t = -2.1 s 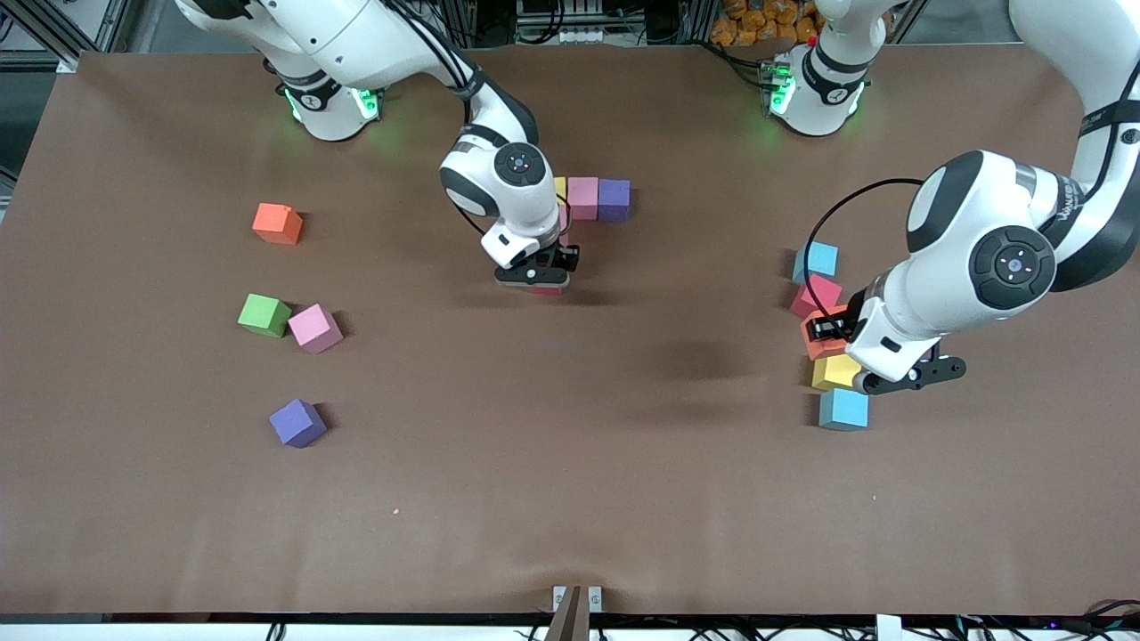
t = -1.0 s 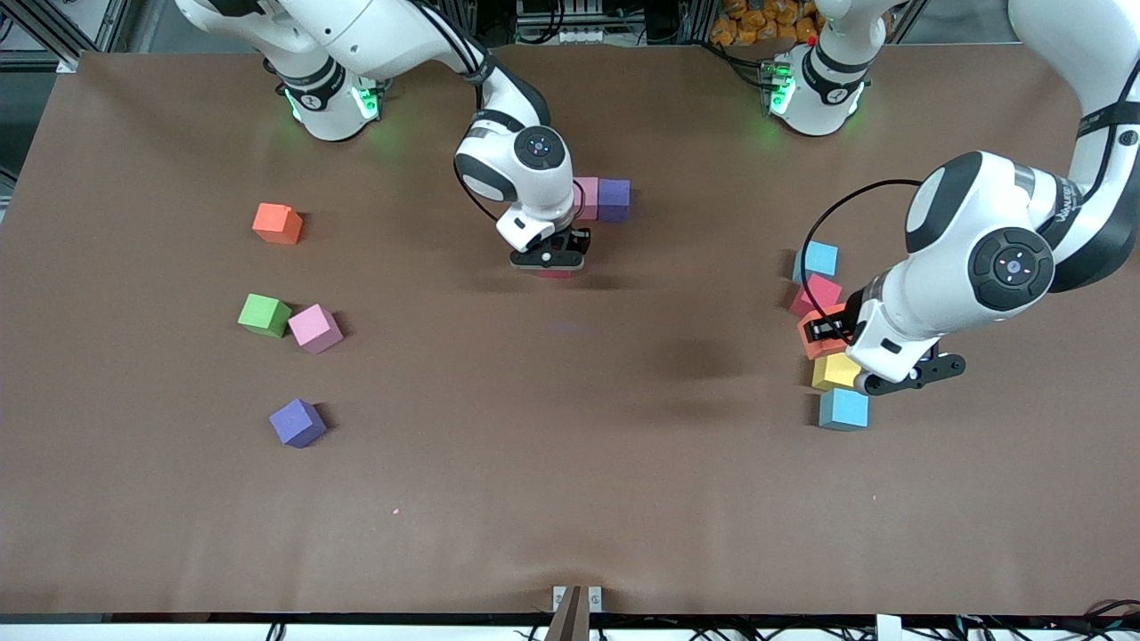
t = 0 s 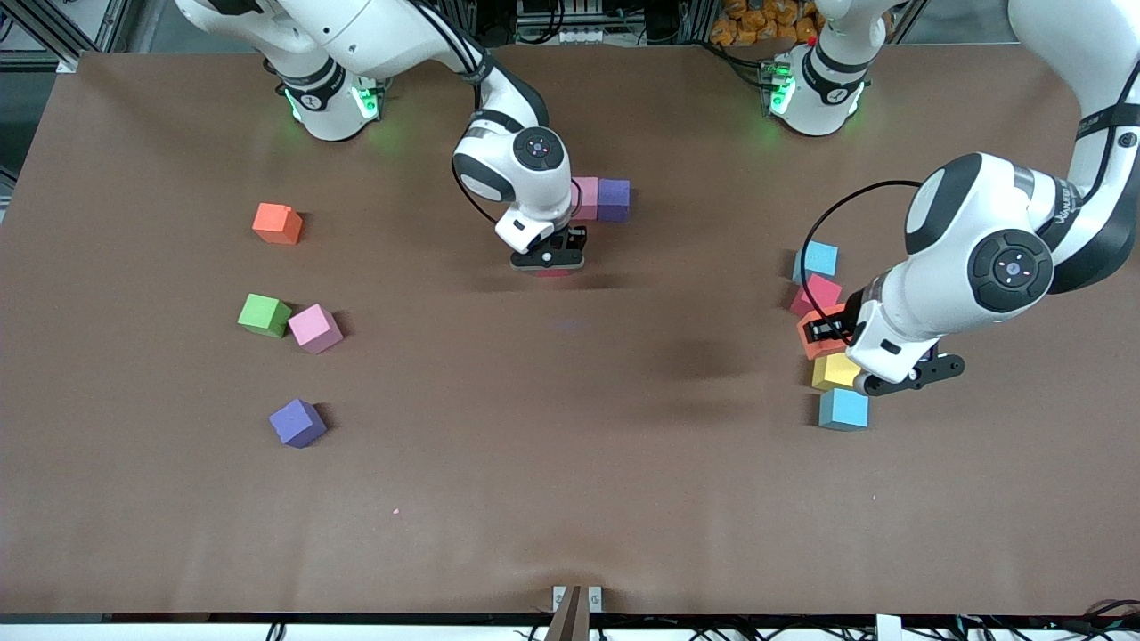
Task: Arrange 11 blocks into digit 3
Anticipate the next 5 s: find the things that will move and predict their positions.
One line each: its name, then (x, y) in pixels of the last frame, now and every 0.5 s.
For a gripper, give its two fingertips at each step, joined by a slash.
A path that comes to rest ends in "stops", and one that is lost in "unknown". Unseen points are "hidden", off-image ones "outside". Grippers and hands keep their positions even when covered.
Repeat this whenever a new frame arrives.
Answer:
orange block: (821, 335) (821, 335) (814, 331) (795, 325) (769, 315) (743, 309) (729, 306) (713, 301) (675, 281) (651, 272) (632, 270)
purple block: (297, 422) (297, 422) (297, 422) (297, 422) (297, 422) (297, 422) (297, 422) (299, 422) (307, 424) (346, 426) (396, 414)
robot's left gripper: (814, 335)/(846, 327) (813, 335)/(845, 327) (808, 334)/(840, 325) (785, 327)/(815, 315) (758, 319)/(788, 305) (734, 314)/(764, 298) (715, 312)/(741, 293) (709, 311)/(734, 291) (668, 298)/(686, 273) (647, 288)/(659, 261) (629, 286)/(631, 258)
robot's right gripper: (538, 259)/(564, 258) (530, 257)/(566, 256) (524, 261)/(570, 259) (425, 327)/(474, 332) (300, 391)/(353, 379) (249, 417)/(298, 392) (273, 431)/(315, 402) (272, 435)/(312, 405) (289, 433)/(312, 416) (332, 430)/(357, 416) (382, 416)/(408, 406)

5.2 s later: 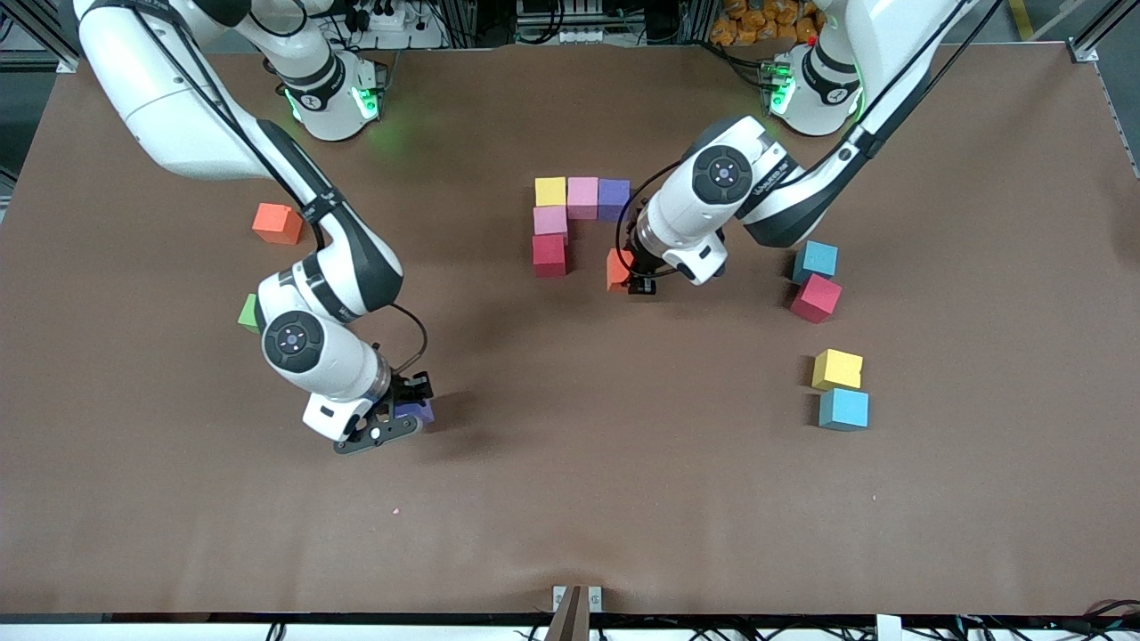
orange block: (625, 269) (610, 252) (601, 247) (598, 255) (590, 259) (583, 257) stops
purple block: (413, 410) (417, 406) (419, 404) (419, 403) (418, 401) (417, 401) (417, 401) (417, 401) (428, 395) (453, 384) (503, 358)
robot's left gripper: (627, 284)/(625, 256) (615, 264)/(610, 237) (605, 259)/(602, 234) (598, 264)/(596, 240) (592, 273)/(590, 248) (583, 270)/(581, 246) (581, 268)/(579, 243) (583, 274)/(583, 237) (583, 275)/(582, 232) (607, 298)/(610, 253) (669, 329)/(683, 282)
robot's right gripper: (394, 412)/(421, 403) (400, 404)/(426, 396) (399, 403)/(426, 395) (398, 401)/(425, 394) (398, 400)/(424, 392) (398, 399)/(425, 391) (398, 399)/(426, 391) (399, 399)/(426, 391) (404, 396)/(431, 390) (432, 383)/(459, 380) (491, 348)/(518, 348)

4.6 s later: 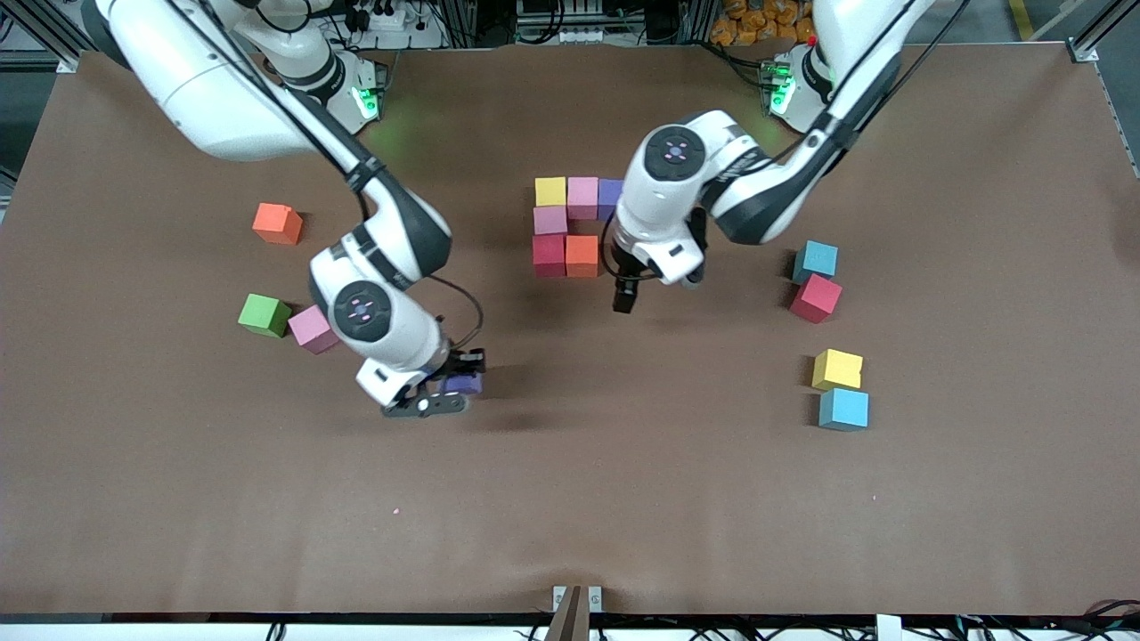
purple block: (463, 379) (515, 352) (551, 318) (551, 310) (550, 302) (550, 295) (550, 288) stops
robot's left gripper: (619, 305)/(624, 259) (685, 336)/(703, 289) (741, 344)/(775, 303) (792, 333)/(844, 312) (809, 326)/(864, 317) (808, 305)/(859, 315) (798, 292)/(843, 309) (804, 286)/(848, 304) (800, 284)/(844, 303) (797, 285)/(840, 304) (801, 290)/(829, 302)
robot's right gripper: (445, 376)/(473, 373) (501, 344)/(528, 344) (538, 307)/(563, 308) (533, 294)/(558, 295) (535, 294)/(560, 295) (544, 292)/(568, 292) (536, 289)/(561, 287) stops

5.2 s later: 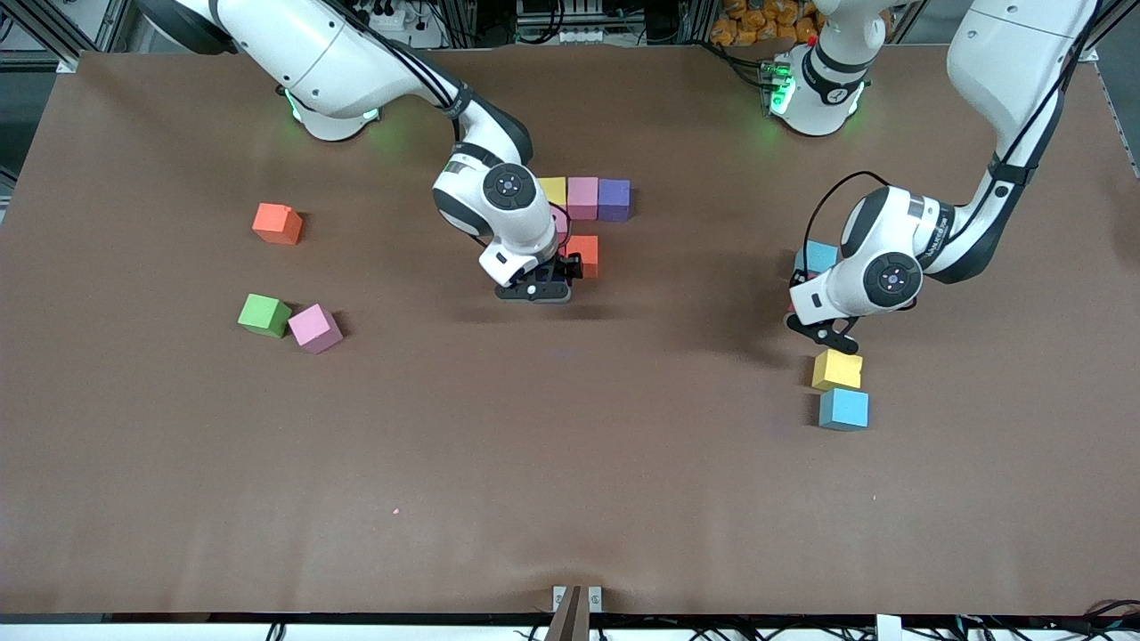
crimson block: (812, 301) (802, 309) (741, 303) (706, 284) (679, 275) (659, 269) (644, 264) (634, 261) (623, 254) (619, 253) (615, 251)
pink block: (315, 328) (315, 328) (315, 328) hidden (315, 328) (316, 328) (318, 329) (323, 332) (340, 348) (425, 353) (516, 354)
robot's left gripper: (802, 291)/(828, 302) (789, 305)/(816, 311) (725, 297)/(751, 290) (695, 288)/(715, 270) (674, 284)/(686, 260) (650, 279)/(657, 255) (638, 274)/(641, 250) (630, 273)/(630, 249) (619, 266)/(619, 243) stops
robot's right gripper: (531, 283)/(568, 283) (524, 304)/(569, 305) (425, 359)/(475, 359) (307, 360)/(357, 351) (279, 346)/(325, 326) (295, 340)/(336, 317) (292, 343)/(334, 320) (305, 340)/(333, 324) (319, 356)/(348, 342) (407, 356)/(439, 345) (498, 355)/(530, 351)

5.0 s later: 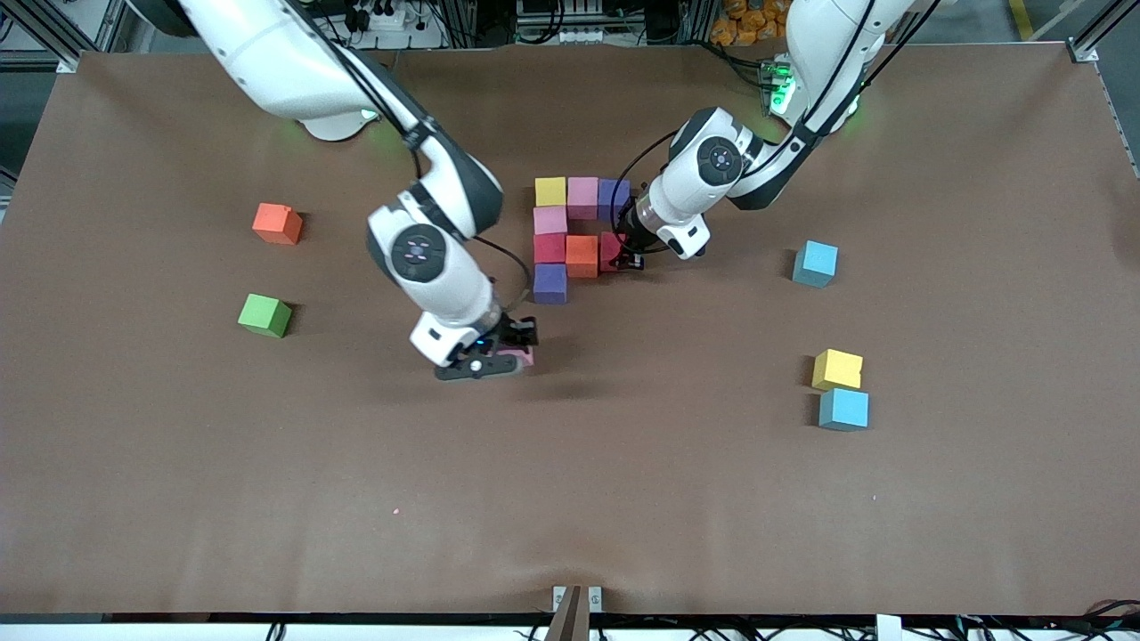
pink block: (515, 354) (542, 356) (550, 334) (551, 317) stops
robot's left gripper: (613, 264)/(613, 241) (611, 264)/(611, 241) (611, 273)/(612, 233) (620, 270)/(625, 226) (648, 290)/(661, 245) (707, 321)/(729, 278) (749, 342)/(778, 303) (768, 362)/(807, 331) (805, 368)/(855, 355) (824, 371)/(876, 372) (831, 369)/(882, 375)
robot's right gripper: (496, 355)/(527, 350) (524, 353)/(555, 351) (534, 334)/(564, 332) (533, 319)/(563, 317) (531, 314)/(561, 313) (517, 325)/(560, 324) (478, 316)/(532, 315) (335, 308)/(398, 308) (175, 292)/(242, 286) (51, 250)/(125, 249) (9, 239)/(85, 241)

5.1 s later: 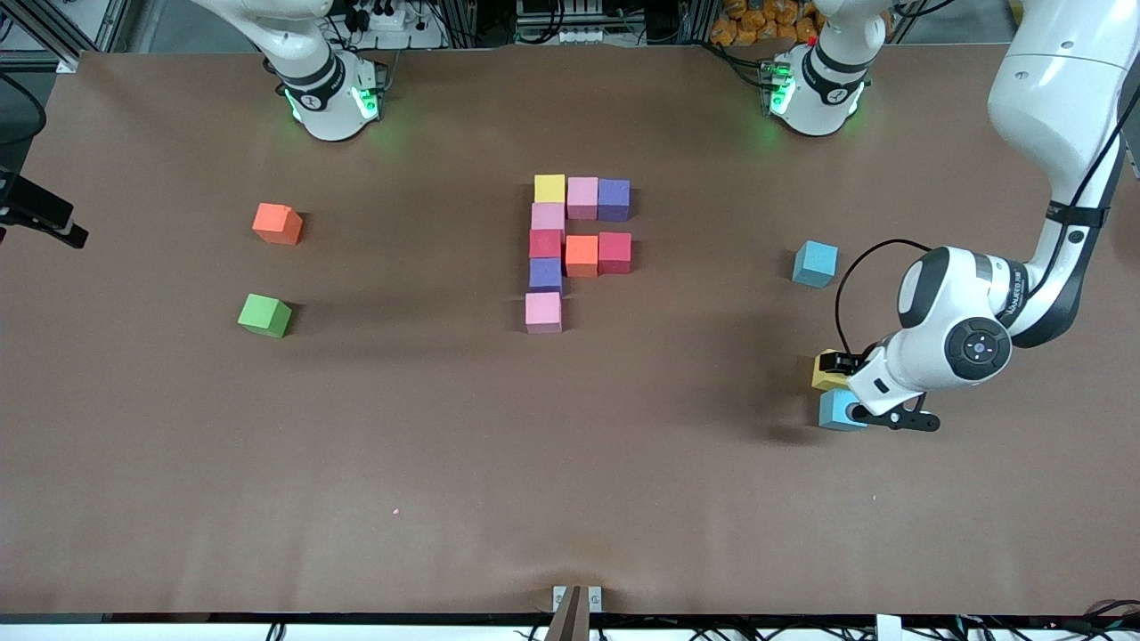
yellow block: (837, 370) (837, 370) (837, 370) (836, 372) (780, 371) (701, 350) (639, 329) (619, 325) (616, 323) (610, 319) (601, 314)
robot's left gripper: (830, 369)/(881, 375) (820, 366)/(870, 372) (822, 366)/(870, 373) (826, 368)/(857, 373) (778, 366)/(806, 375) (684, 335)/(708, 353) (633, 310)/(651, 333) (624, 307)/(636, 333) (624, 308)/(634, 334) (613, 298)/(621, 324) (604, 296)/(611, 321)
robot's right gripper: (6, 239)/(83, 241) outside/(75, 237) (18, 235)/(96, 236) (28, 237)/(107, 237) (31, 244)/(108, 244) (29, 253)/(107, 252) (38, 264)/(116, 263) (44, 265)/(121, 264) (52, 267)/(129, 265) stops

